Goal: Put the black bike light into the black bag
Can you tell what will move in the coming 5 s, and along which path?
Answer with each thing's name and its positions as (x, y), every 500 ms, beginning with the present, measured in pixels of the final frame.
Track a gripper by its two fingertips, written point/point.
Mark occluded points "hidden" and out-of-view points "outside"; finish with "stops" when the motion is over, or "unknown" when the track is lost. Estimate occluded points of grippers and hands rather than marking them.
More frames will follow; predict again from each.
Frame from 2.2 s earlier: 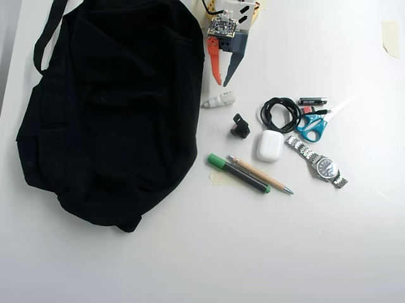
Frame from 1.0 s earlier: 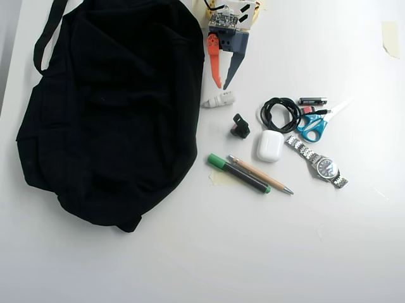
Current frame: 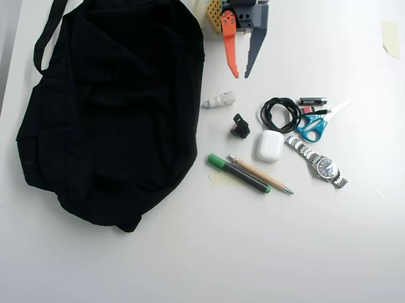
orange and grey gripper: (237, 78)/(246, 78) (246, 99)/(256, 98) (235, 110)/(253, 109) (220, 120)/(247, 117) (213, 122)/(249, 121) (210, 122)/(253, 120) (210, 125)/(253, 124) (210, 131)/(252, 130) (216, 135)/(251, 133) (229, 136)/(248, 133) (229, 136)/(246, 132)

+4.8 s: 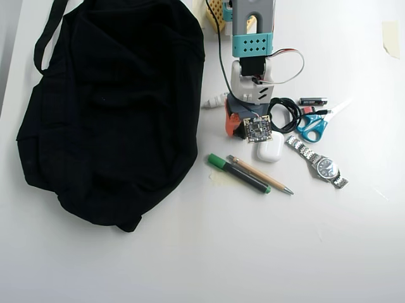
black bike light: (241, 128) (234, 122) (194, 96) (134, 86) (127, 86) (125, 86) stops
orange and grey gripper: (230, 136)/(247, 133) (221, 129)/(240, 127) (181, 101)/(200, 104) (130, 81)/(147, 90) (142, 70)/(163, 85) (236, 52)/(246, 56) (264, 65)/(269, 65) (248, 79)/(252, 79) (241, 80)/(245, 80) stops

